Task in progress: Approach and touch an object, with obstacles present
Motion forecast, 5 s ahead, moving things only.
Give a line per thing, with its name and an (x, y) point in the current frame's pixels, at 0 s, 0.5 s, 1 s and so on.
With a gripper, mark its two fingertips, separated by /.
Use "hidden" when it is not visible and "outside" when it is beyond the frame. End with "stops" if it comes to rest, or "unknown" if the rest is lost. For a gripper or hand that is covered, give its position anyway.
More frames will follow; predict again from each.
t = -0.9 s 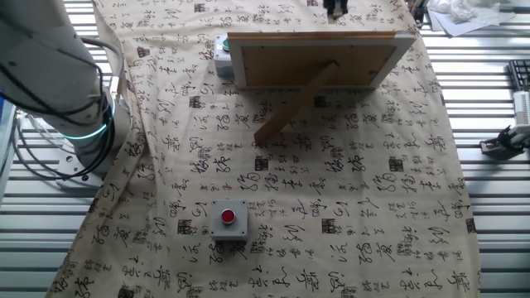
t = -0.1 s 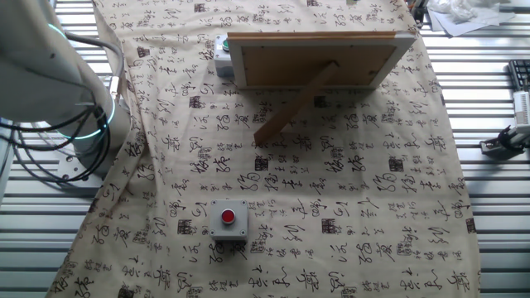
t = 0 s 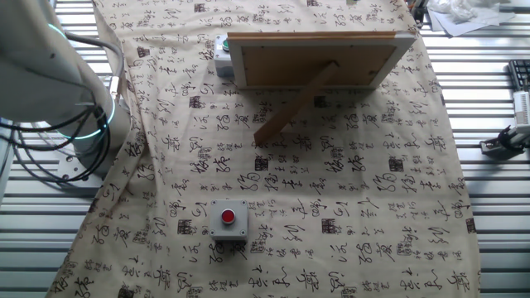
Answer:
gripper: outside outside (349, 8)/(349, 8) (352, 17)/(352, 17) (350, 15)/(350, 15) (349, 16)/(349, 16) (350, 15)/(350, 15) (355, 22)/(355, 22) (358, 51)/(358, 51) (339, 100)/(339, 100) (327, 118)/(327, 118)

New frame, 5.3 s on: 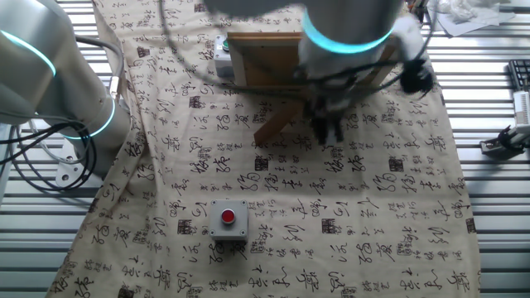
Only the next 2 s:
gripper: (317, 133)/(317, 133) (307, 151)/(307, 151) stops

